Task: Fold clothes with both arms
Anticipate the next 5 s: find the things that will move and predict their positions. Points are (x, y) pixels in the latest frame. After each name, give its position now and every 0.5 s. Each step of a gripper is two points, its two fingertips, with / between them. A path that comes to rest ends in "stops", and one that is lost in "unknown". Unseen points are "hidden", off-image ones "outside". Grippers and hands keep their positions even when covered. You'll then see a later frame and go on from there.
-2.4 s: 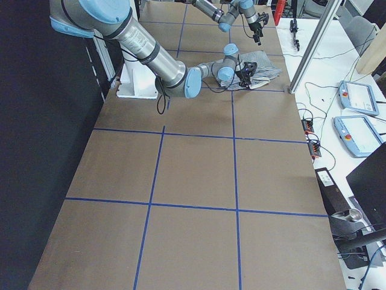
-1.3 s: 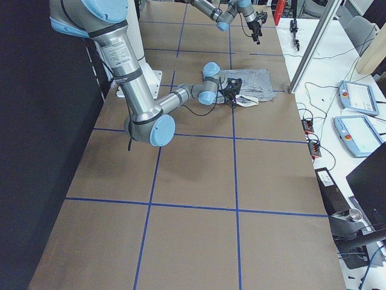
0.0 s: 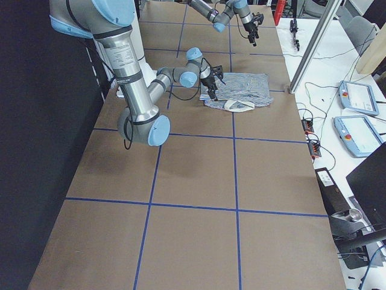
robot's left gripper: (257, 40)/(255, 47) (255, 43)/(253, 50) (254, 44)/(252, 51) (254, 44)/(252, 51) (254, 45)/(251, 52) stops
robot's right gripper: (216, 91)/(217, 101) (204, 91)/(208, 98) (199, 94)/(203, 100) (201, 98)/(202, 99) (202, 96)/(203, 97) (201, 95)/(204, 98) (202, 95)/(203, 97) (202, 97)/(202, 97) (198, 106)/(198, 106) (196, 100)/(197, 104) (206, 89)/(210, 98)

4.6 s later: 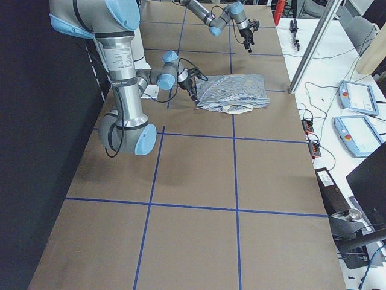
robot's right gripper: (196, 98)/(198, 103) (210, 88)/(213, 97) (229, 88)/(231, 94) (232, 94)/(233, 97) (231, 97)/(232, 99) (232, 99)/(232, 99) (230, 106)/(230, 106) (231, 109)/(231, 109) (234, 103)/(237, 110) (241, 95)/(245, 104) (249, 99)/(253, 108)

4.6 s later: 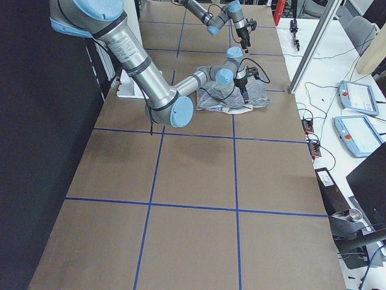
robot's left gripper: (249, 48)/(247, 54) (249, 47)/(247, 53) (248, 48)/(246, 54) (247, 50)/(245, 55) (239, 54)/(237, 59) (218, 62)/(217, 65) (205, 71)/(206, 73) (200, 75)/(201, 77) (198, 76)/(199, 79) stops
robot's right gripper: (243, 94)/(246, 103) (249, 100)/(253, 109) (252, 105)/(256, 114) (252, 108)/(257, 117) (244, 100)/(248, 110) (232, 91)/(233, 104) (226, 88)/(223, 102) stops

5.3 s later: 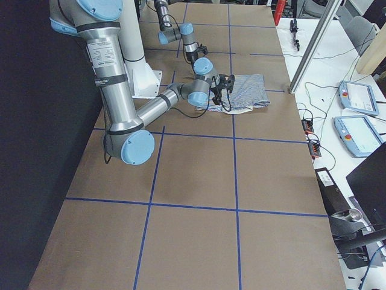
robot's right gripper: (225, 89)/(222, 103) (225, 89)/(222, 103) (224, 90)/(220, 103) (219, 90)/(213, 100) (211, 91)/(204, 99) (207, 94)/(200, 102) (208, 97)/(201, 104) (208, 99)/(201, 105) (208, 100)/(202, 106) (206, 103)/(205, 104) (206, 101)/(206, 101)

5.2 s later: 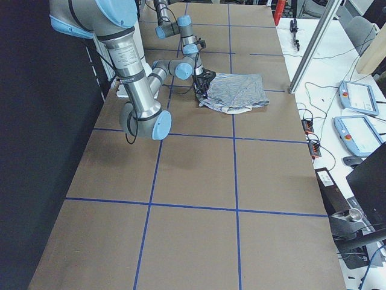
striped shirt: (232, 92) (221, 88) (214, 87) (213, 88) (216, 88) (217, 88) stops
robot's left gripper: (195, 75)/(195, 75) (190, 63)/(190, 63) (184, 48)/(184, 48) (198, 51)/(198, 51) (215, 55)/(215, 56) (228, 64)/(228, 64) (231, 68)/(231, 68) (233, 64)/(234, 67) (241, 50)/(240, 57) stops
robot's right gripper: (206, 99)/(206, 99) (202, 87)/(201, 87) (190, 76)/(190, 76) (203, 74)/(203, 74) (222, 78)/(222, 78) (230, 87)/(230, 88) (231, 93)/(231, 93) (232, 90)/(231, 92) (231, 78)/(228, 87) (221, 78)/(220, 87) (222, 83)/(223, 91)

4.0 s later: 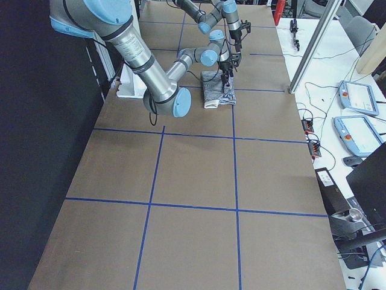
robot's left gripper: (240, 50)/(240, 57) (241, 48)/(240, 55) (241, 48)/(240, 55) (241, 48)/(240, 55) (240, 49)/(240, 56) (229, 64)/(230, 70) (228, 73)/(228, 80) (234, 71)/(235, 79) (244, 61)/(244, 69) (246, 39)/(244, 47) (244, 5)/(238, 13)
robot's right gripper: (232, 78)/(228, 87) (221, 78)/(221, 87) (222, 83)/(223, 91) (236, 89)/(237, 96) (255, 87)/(257, 95) (260, 86)/(262, 95) (259, 88)/(261, 98) (259, 90)/(261, 100) (258, 92)/(260, 102) (252, 104)/(255, 116) (244, 136)/(249, 151)

